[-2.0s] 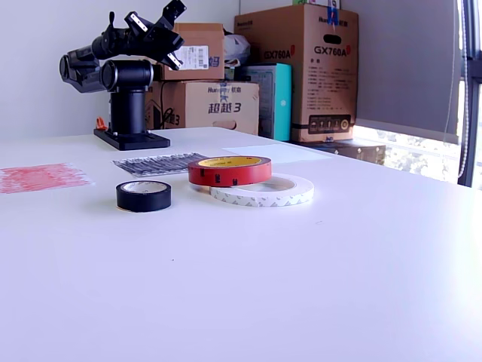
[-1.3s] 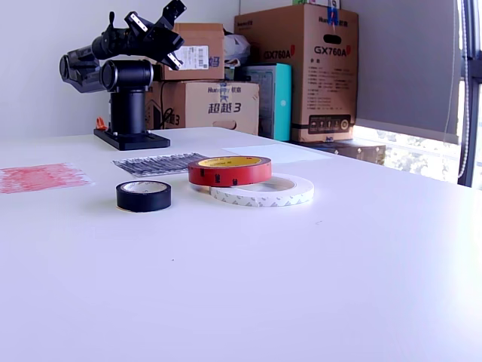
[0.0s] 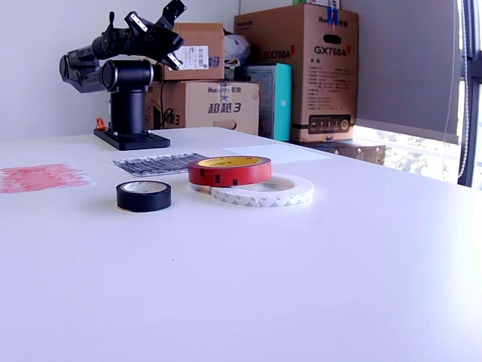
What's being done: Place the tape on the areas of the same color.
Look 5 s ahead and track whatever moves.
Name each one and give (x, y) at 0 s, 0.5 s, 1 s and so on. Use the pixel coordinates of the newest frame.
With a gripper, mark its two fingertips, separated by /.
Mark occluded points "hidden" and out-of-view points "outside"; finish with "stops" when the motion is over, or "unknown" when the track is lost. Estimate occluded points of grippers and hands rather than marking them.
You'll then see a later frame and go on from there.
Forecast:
black robot gripper: (178, 39)/(182, 43) (178, 39)/(182, 43) outside outside outside outside outside (154, 113)/(164, 114) (158, 123)/(172, 124) (165, 140)/(185, 140) (172, 157)/(197, 156)

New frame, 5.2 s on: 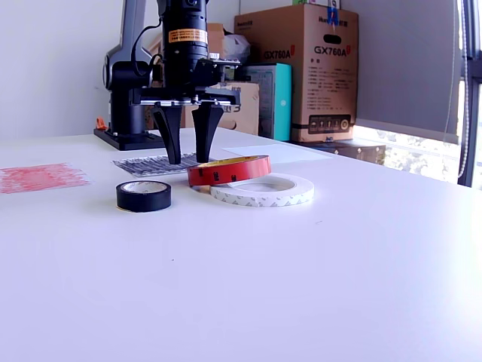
red tape roll: (229, 170) (229, 170) (229, 170) (231, 172) (233, 173) (235, 174) (235, 174) (235, 174) (234, 174) (235, 132) (186, 95)
black robot gripper: (175, 164)/(203, 162) (182, 163)/(211, 161) (169, 166)/(200, 165) (173, 164)/(204, 163) (176, 162)/(208, 161) (178, 162)/(212, 161) (178, 170)/(212, 168) (178, 178)/(212, 175) (183, 181)/(207, 178) (190, 143)/(207, 139) (145, 105)/(161, 102)

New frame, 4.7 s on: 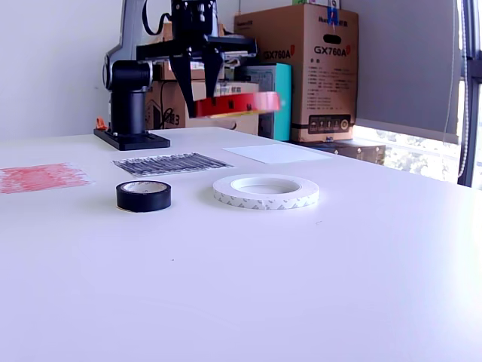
red tape roll: (237, 105) (152, 89) (79, 82) (36, 103) (29, 135) (39, 148) (39, 152) (33, 159) (37, 162) (42, 164) (37, 170)
black robot gripper: (193, 117)/(209, 112) (113, 98)/(128, 96) (44, 87)/(58, 87) (9, 105)/(16, 106) (0, 137)/(8, 138) (3, 152)/(16, 152) (3, 156)/(16, 156) (1, 162)/(11, 162) (2, 165)/(14, 165) (5, 167)/(18, 167) (0, 167)/(20, 168)

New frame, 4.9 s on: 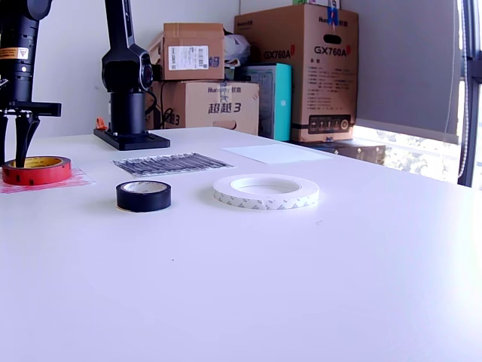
black robot gripper: (0, 168)/(20, 169) (0, 162)/(24, 164) (7, 93)/(38, 97) (71, 81)/(104, 83) (139, 74)/(174, 72) (181, 94)/(218, 95) (194, 126)/(233, 125) (200, 149)/(237, 148) (199, 167)/(235, 165) (196, 170)/(236, 168) (202, 179)/(241, 176)

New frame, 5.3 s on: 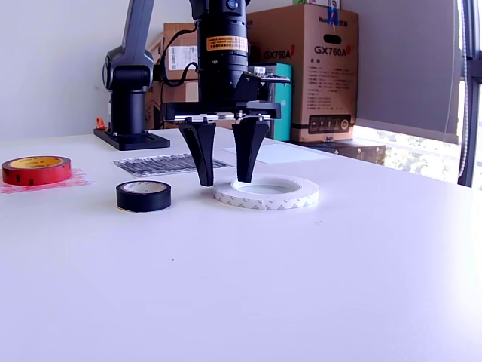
white tape roll: (266, 192) (262, 192) (262, 192) (254, 184) (261, 131) (289, 71) (293, 96) (297, 122) (291, 131) (283, 136) (277, 143)
black robot gripper: (207, 186)/(244, 182) (204, 198)/(241, 195) (206, 198)/(238, 195) (202, 192)/(225, 188) (210, 135)/(232, 132) (250, 72)/(266, 70) (267, 100)/(279, 97) (283, 127)/(291, 124) (279, 137)/(287, 134) (269, 143)/(279, 140) (262, 147)/(272, 144)

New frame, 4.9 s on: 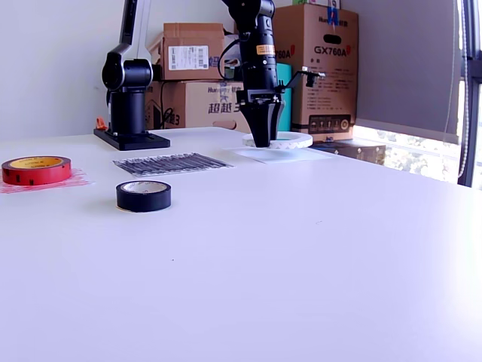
white tape roll: (277, 140) (277, 152) stops
black robot gripper: (262, 147)/(272, 144) (261, 147)/(273, 144) (264, 145)/(276, 142) (267, 107)/(288, 108) (166, 122)/(194, 123) (65, 137)/(99, 138) (70, 147)/(111, 146) (93, 161)/(134, 161) (109, 176)/(151, 176) (107, 179)/(148, 180) (93, 179)/(134, 181)

